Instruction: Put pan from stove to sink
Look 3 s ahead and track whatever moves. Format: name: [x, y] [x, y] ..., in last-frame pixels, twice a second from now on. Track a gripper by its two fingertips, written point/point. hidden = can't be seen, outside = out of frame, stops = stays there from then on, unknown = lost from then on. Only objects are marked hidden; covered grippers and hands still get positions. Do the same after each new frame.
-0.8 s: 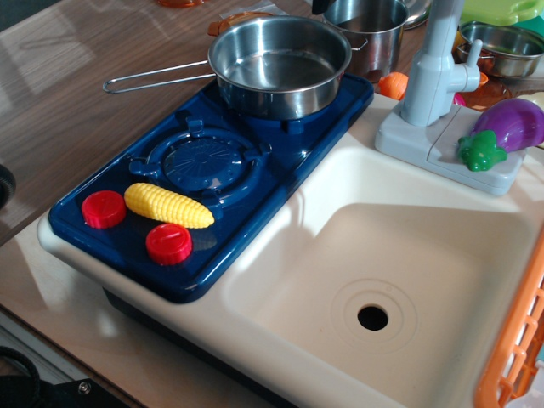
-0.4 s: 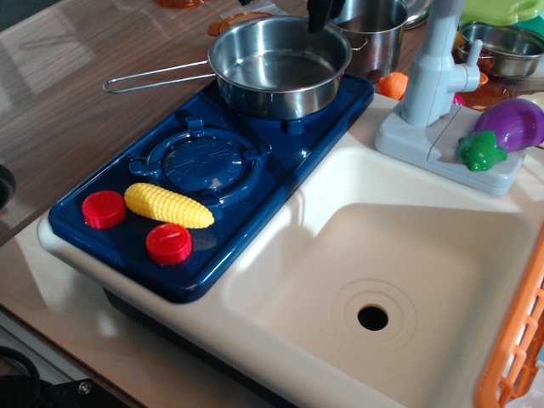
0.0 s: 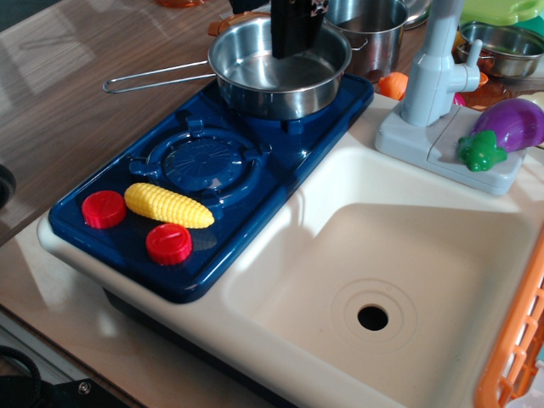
steel pan with wire handle: [275, 68] [275, 68] [275, 68] [251, 64] [237, 59] [274, 69] [366, 167]
black robot gripper: [283, 57]/[240, 19] [267, 87]/[239, 57] [250, 117]/[239, 94] [239, 116]/[235, 100] [255, 104]/[250, 92] [321, 120]/[312, 109] [424, 184]/[404, 164]

